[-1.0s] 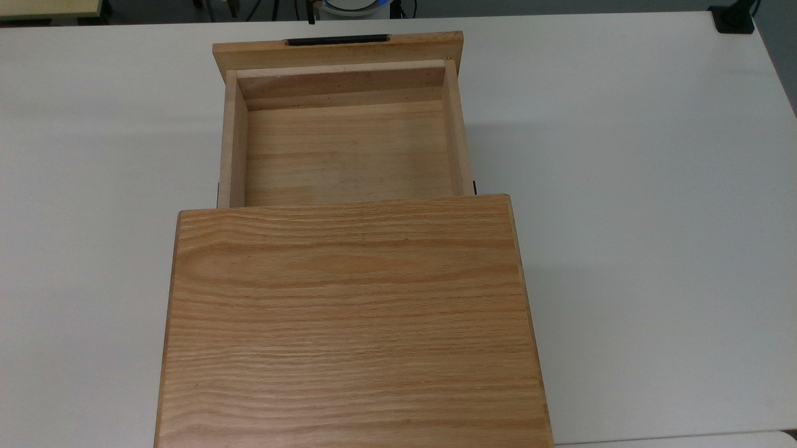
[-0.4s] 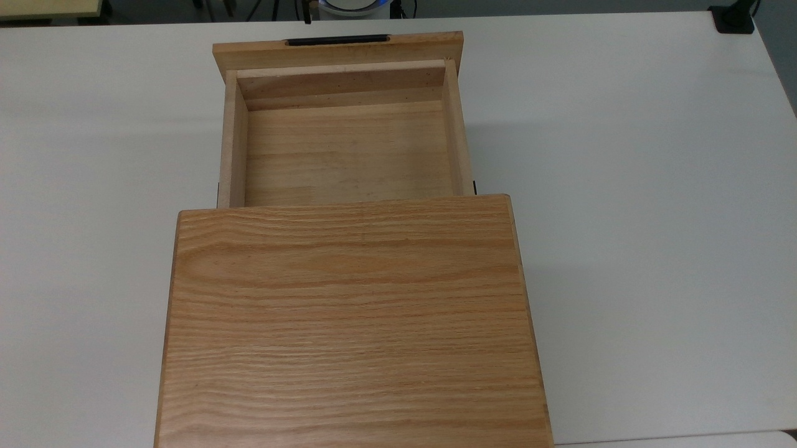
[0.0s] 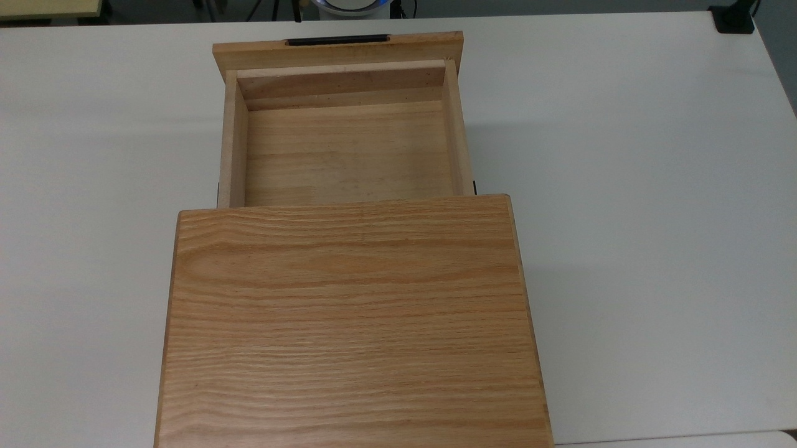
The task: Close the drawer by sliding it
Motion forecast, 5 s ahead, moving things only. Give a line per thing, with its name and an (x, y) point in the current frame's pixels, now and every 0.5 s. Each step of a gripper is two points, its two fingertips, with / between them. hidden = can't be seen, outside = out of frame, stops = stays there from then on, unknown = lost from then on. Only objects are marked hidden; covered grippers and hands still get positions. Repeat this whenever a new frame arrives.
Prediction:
gripper: (228, 9)/(297, 16) (220, 6)/(288, 15) (220, 6)/(288, 15) (215, 5)/(283, 14) (212, 5)/(280, 14) (212, 5)/(280, 14) (211, 4)/(278, 14) (206, 2)/(274, 13) (218, 3)/(267, 9) outside outside

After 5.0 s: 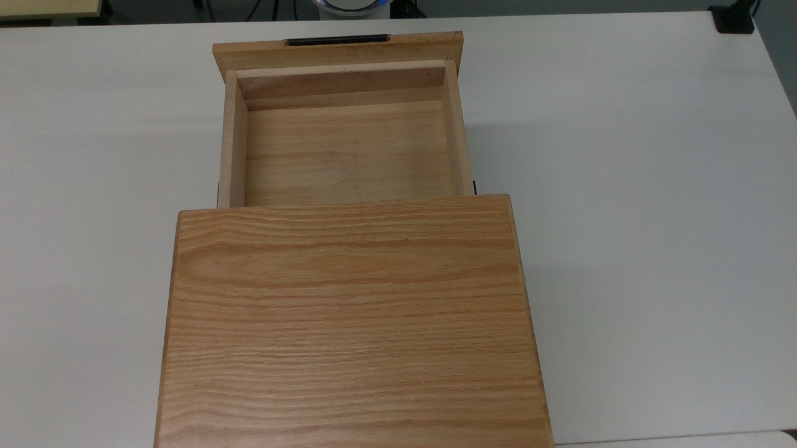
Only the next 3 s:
wooden drawer with black handle: (345, 142) (346, 148) (347, 193) (350, 262) (352, 308) (353, 319) (354, 321)
gripper: outside (346, 40)/(346, 40) (354, 87)/(354, 86) (366, 159)/(366, 159) (370, 202)/(370, 202) (372, 221)/(372, 221) (325, 151)/(331, 152)

